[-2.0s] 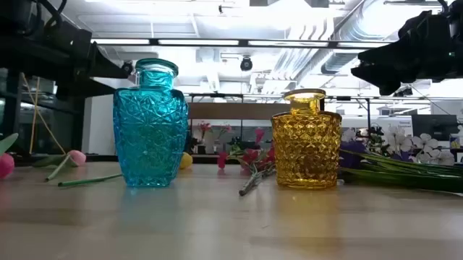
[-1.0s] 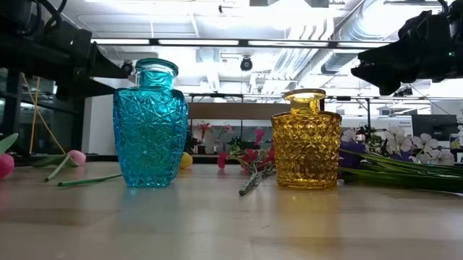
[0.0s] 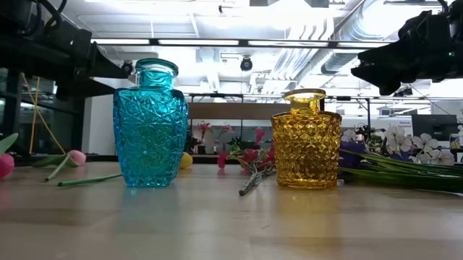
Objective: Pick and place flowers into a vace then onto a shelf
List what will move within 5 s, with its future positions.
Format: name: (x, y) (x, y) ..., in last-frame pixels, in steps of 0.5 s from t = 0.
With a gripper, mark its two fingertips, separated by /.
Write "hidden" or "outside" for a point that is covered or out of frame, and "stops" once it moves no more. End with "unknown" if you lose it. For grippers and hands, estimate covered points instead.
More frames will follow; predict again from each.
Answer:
robot's left gripper: (119, 75)/(131, 58) (119, 74)/(132, 56) (129, 16)/outside outside outside outside outside (99, 28)/outside (50, 64)/(88, 41) (44, 87)/(90, 77) (39, 99)/(90, 97)
robot's right gripper: (358, 59)/(350, 72) (358, 59)/(350, 72) (358, 53)/(350, 67) outside outside outside outside outside outside stops

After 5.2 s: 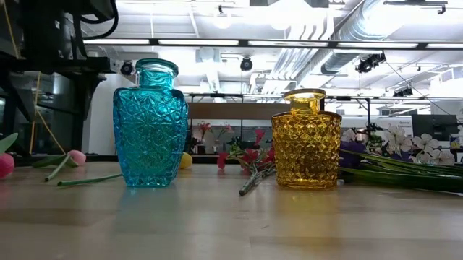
pale pink tulip: (62, 162) (62, 162) (62, 162) (62, 162) (62, 162) (62, 163) (60, 163) (59, 164) (63, 143) (77, 91) (111, 36)
robot's left gripper: (38, 103)/(91, 102) (27, 113)/(86, 115) (22, 116)/(84, 120) (35, 117)/(92, 118) (44, 131)/(96, 135) (47, 152)/(98, 156) (53, 151)/(92, 153) (65, 151)/(69, 151) (71, 149)/(73, 149) (96, 95)/(98, 95) (124, 18)/(125, 18)

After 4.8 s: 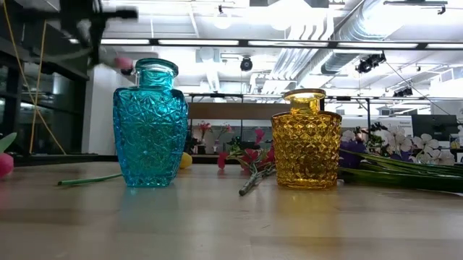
pale pink tulip: (85, 59) (148, 1) hidden hidden hidden hidden (167, 17) (167, 26) (169, 39) (167, 45) (165, 51)
robot's left gripper: (105, 47)/(107, 47) outside outside outside outside outside outside outside outside outside outside
robot's right gripper: outside outside outside outside outside/(313, 21) (311, 10)/(314, 30) stops

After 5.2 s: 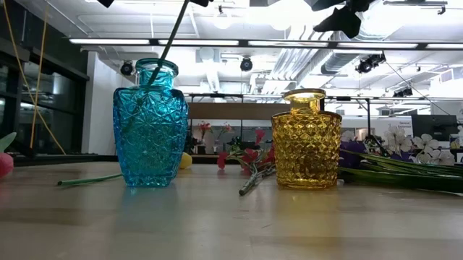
pale pink tulip: (164, 53) (168, 56) (177, 64) (172, 67) stops
robot's left gripper: outside outside outside outside outside outside outside outside/(4, 77) outside outside/(10, 158) outside/(7, 160)

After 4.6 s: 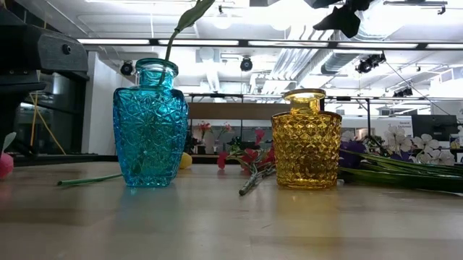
deep pink tulip: (5, 159) (5, 159) (5, 159) (5, 159) (5, 159) (21, 161) (31, 156) (37, 129) (57, 77) (95, 32) hidden
robot's left gripper: outside/(11, 158) outside/(1, 161) outside outside outside outside outside outside (62, 58)/(62, 58) (92, 15)/(92, 15) outside

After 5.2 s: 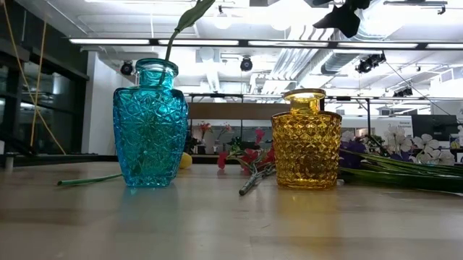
deep pink tulip: hidden hidden (142, 10) (148, 15) (161, 24) (168, 34) (167, 40) (163, 45) (160, 50) (162, 55) (168, 60)
robot's left gripper: outside outside outside outside outside outside outside outside outside outside (179, 1)/outside

